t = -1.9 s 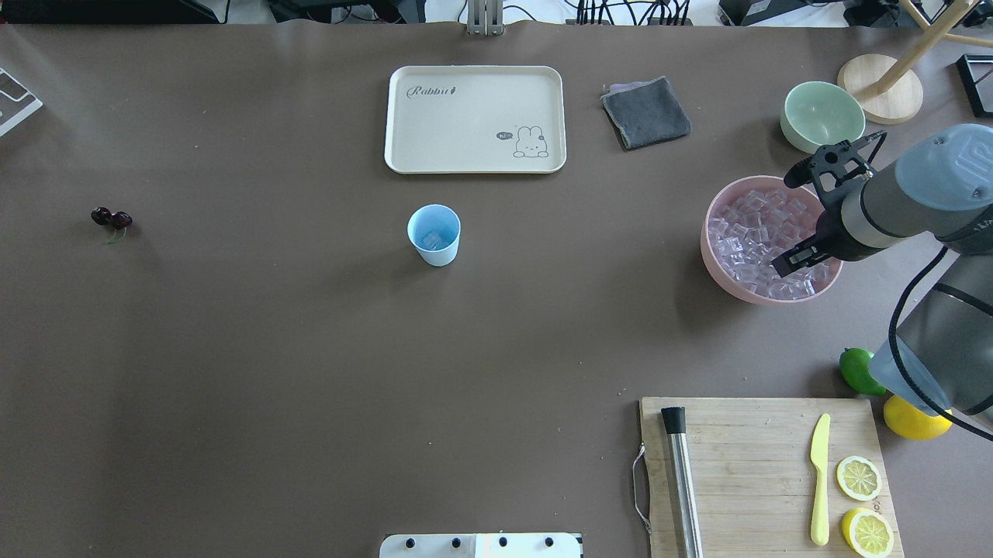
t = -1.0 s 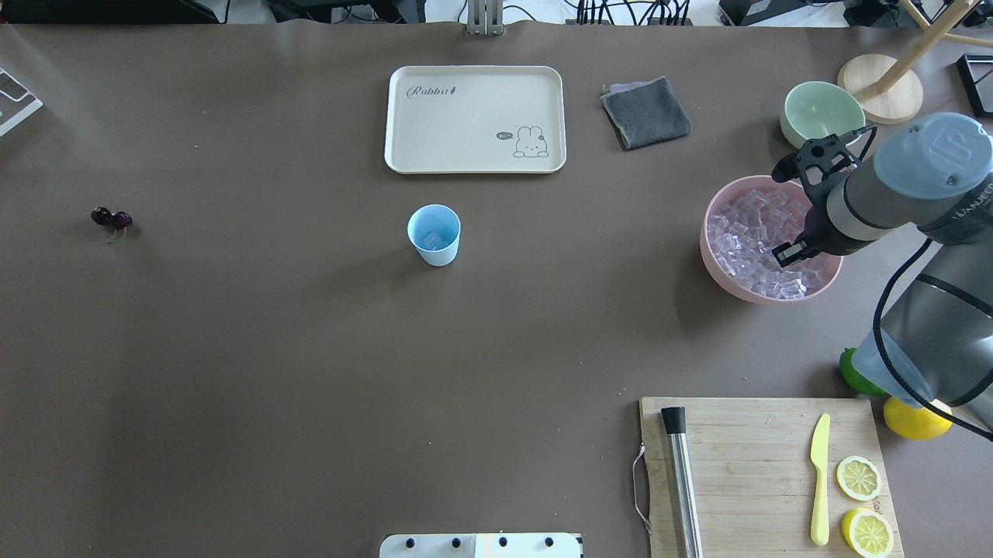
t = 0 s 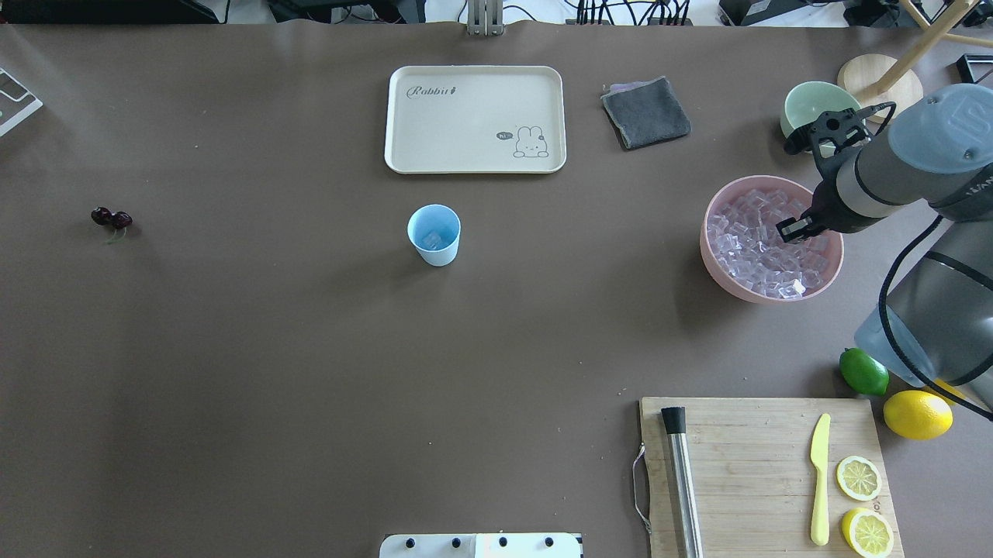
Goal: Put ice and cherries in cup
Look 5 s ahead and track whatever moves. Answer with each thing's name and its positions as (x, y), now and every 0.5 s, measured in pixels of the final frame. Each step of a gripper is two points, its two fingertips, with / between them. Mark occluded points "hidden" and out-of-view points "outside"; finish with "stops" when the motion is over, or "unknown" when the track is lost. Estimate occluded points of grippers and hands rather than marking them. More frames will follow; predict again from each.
clear ice cube: (763, 270) (763, 270) (763, 270) (763, 270) (763, 270) (763, 270) (759, 271) (757, 258) (765, 237) (754, 178) (685, 108)
robot's right gripper: (794, 237)/(799, 235) (764, 252)/(812, 238) (754, 256)/(811, 245) (752, 258)/(806, 250) (755, 261)/(801, 254) (758, 262)/(805, 255) (761, 268)/(787, 263) (757, 258)/(774, 255) (767, 234)/(784, 231) (753, 178)/(771, 176) (668, 97)/(687, 96)

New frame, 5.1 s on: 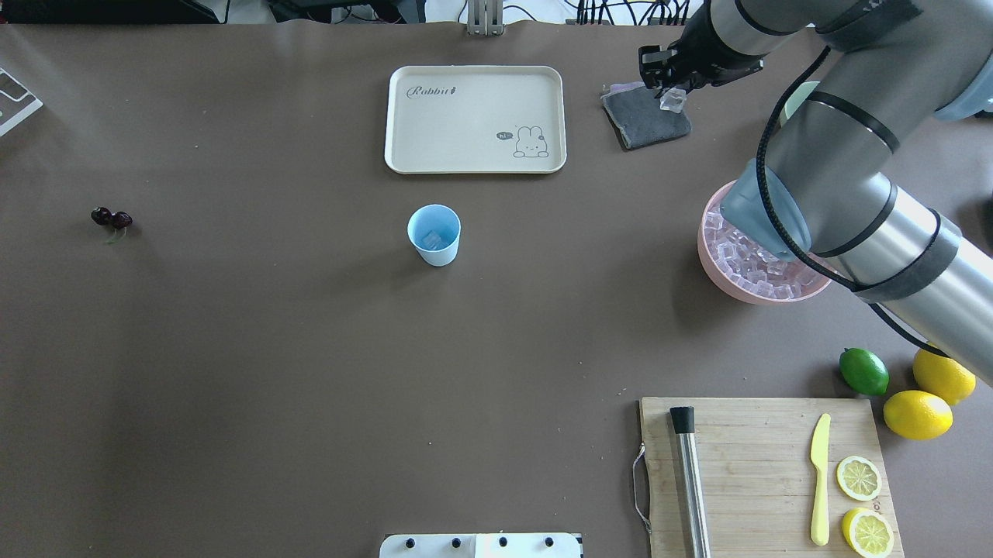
clear ice cube: (673, 99) (558, 101) (479, 139) (430, 180) hidden (431, 240) stops
robot's left gripper: outside outside outside outside outside outside outside outside outside outside/(7, 115) outside/(29, 155)
robot's right gripper: (654, 91)/(673, 91) (544, 85)/(562, 84) (469, 121)/(486, 121) (414, 167)/(431, 166) (418, 180)/(435, 179) (428, 189)/(445, 187) (414, 176)/(470, 170) (519, 114)/(576, 110) (701, 70)/(758, 63) (841, 100)/(898, 85) (903, 118)/(960, 102)

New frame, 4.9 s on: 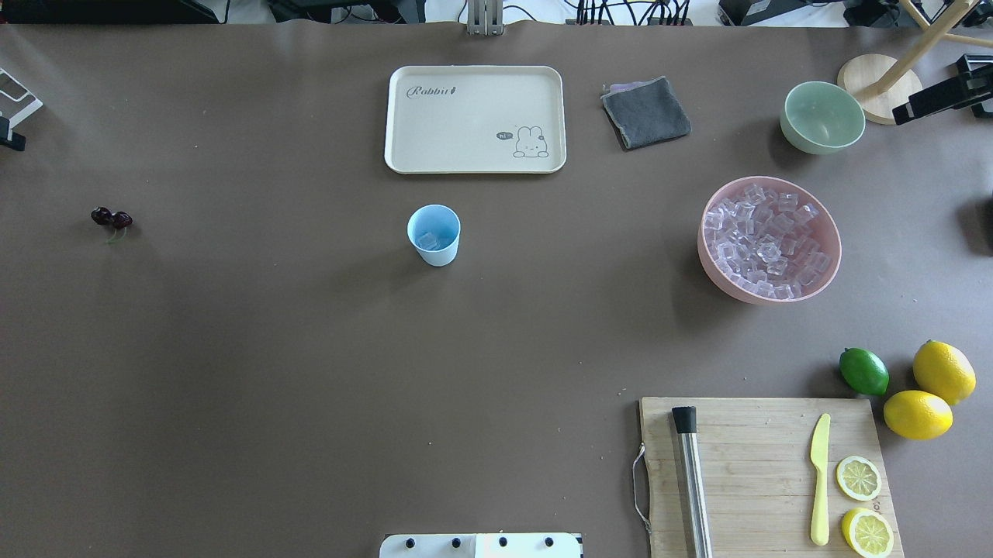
robot's left gripper: outside/(23, 150) (44, 173)/(93, 177) (81, 191)/(129, 200) (59, 201)/(104, 207) (63, 205)/(102, 210) (68, 206)/(106, 211) (75, 213)/(112, 218) (77, 219)/(113, 223) (78, 212)/(113, 217) (71, 213)/(106, 217) (79, 211)/(114, 216)
robot's right gripper: (898, 116)/(955, 101) (913, 123)/(969, 107) (914, 123)/(971, 108) (914, 122)/(971, 106) (912, 117)/(970, 100) (913, 114)/(971, 97) stops

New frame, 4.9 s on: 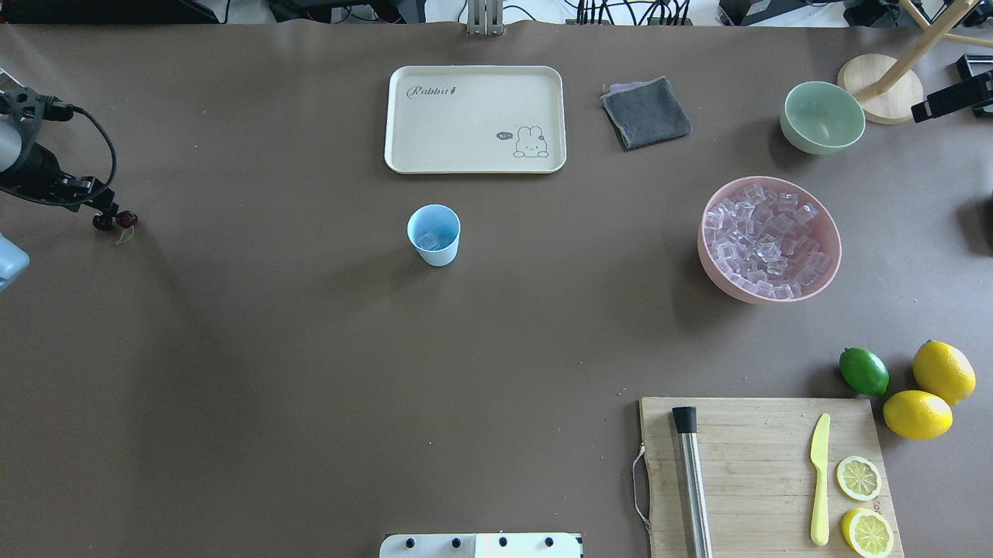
pair of dark cherries: (116, 223) (111, 223) (111, 196) (128, 146) (231, 79) (359, 137) (417, 192) (439, 223) (436, 227) stops
robot's left gripper: (79, 211)/(114, 216) (83, 216)/(110, 220) (98, 213)/(109, 214) (99, 140)/(109, 141) (205, 66)/(214, 64) (346, 124)/(355, 123) (411, 189)/(421, 190) (424, 213)/(434, 213) (415, 202)/(425, 203) (400, 201)/(427, 204) (344, 177)/(398, 180)

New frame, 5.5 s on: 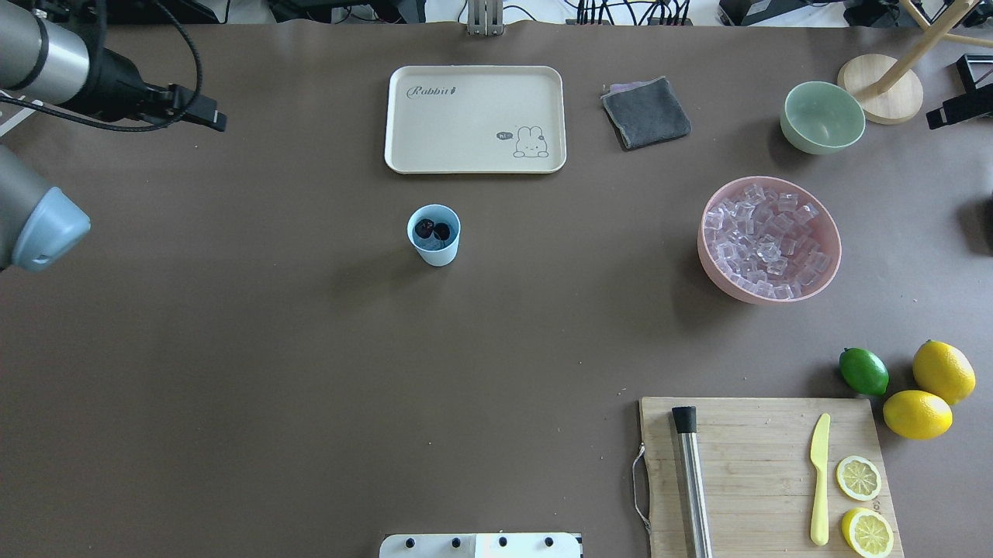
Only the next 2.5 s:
robot's left gripper: (167, 124)/(220, 128) outside/(51, 107) outside outside stops

